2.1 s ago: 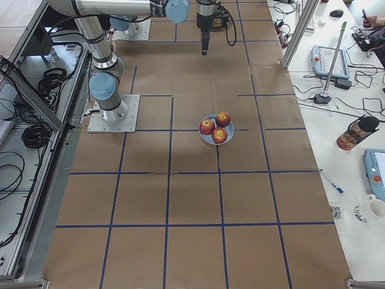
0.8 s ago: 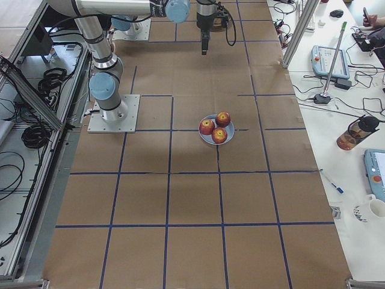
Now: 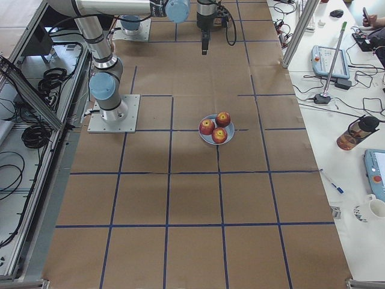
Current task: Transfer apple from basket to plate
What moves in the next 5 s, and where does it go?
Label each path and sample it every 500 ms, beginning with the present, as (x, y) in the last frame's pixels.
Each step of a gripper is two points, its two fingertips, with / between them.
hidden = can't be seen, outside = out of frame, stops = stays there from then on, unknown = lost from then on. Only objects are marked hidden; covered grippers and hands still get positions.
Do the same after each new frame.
robot's left gripper: (214, 3)/(210, 11) (216, 10)/(212, 17) (214, 14)/(211, 21) (213, 18)/(210, 24) (213, 19)/(211, 23) (213, 14)/(212, 19) (212, 27)/(212, 33) (214, 51)/(214, 57) (213, 60)/(214, 66) stops

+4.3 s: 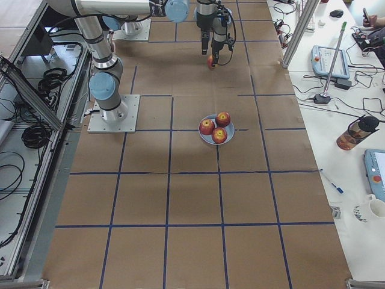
red-yellow apple: (212, 62) (212, 62) (212, 62) (212, 63) (212, 63) (212, 63) (212, 63) (212, 63) (213, 62) (215, 59) (217, 56)
robot's left gripper: (213, 60)/(213, 67) (212, 61)/(213, 68) (212, 60)/(213, 69) (214, 56)/(214, 65) (217, 35)/(218, 44) (215, 8)/(216, 17) outside outside stops
robot's right gripper: (204, 42)/(204, 54) (204, 42)/(204, 54) (205, 43)/(205, 55) (205, 42)/(205, 54) (206, 41)/(207, 53) (209, 43)/(209, 55) (215, 43)/(215, 54) (216, 49)/(216, 59) (213, 58)/(213, 67) (214, 62)/(214, 68) (218, 55)/(218, 61)

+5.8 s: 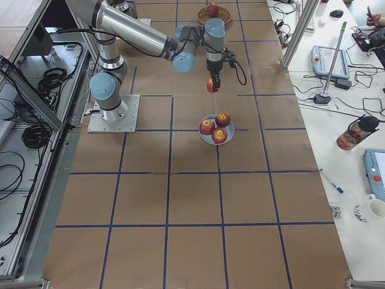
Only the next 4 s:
red-yellow apple: (213, 85) (215, 103) (218, 119) stops
robot's right gripper: (214, 84)/(216, 92) (216, 108)/(219, 116) (217, 117)/(220, 125) (217, 118)/(219, 126) (218, 118)/(221, 126) (221, 107)/(227, 120) (222, 75)/(228, 88) (205, 51)/(207, 63) (198, 43)/(197, 55)

